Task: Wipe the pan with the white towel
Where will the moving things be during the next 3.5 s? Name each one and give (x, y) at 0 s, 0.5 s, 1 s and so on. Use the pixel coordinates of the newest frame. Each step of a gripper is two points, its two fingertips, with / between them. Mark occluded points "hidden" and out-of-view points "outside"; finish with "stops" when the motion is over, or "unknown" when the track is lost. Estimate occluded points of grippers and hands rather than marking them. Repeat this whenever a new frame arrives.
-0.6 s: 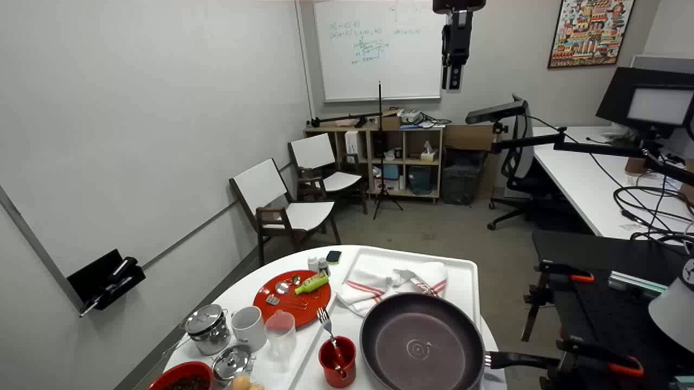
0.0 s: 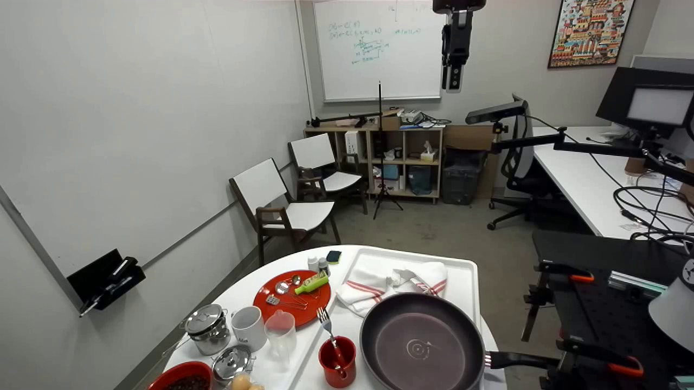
gripper: (447, 88)/(451, 94) (446, 89)/(450, 94) (428, 111)/(427, 120) (407, 143)/(399, 155) (417, 162)/(402, 171) (428, 193)/(410, 200) (430, 218)/(406, 221) (433, 230)/(406, 232)

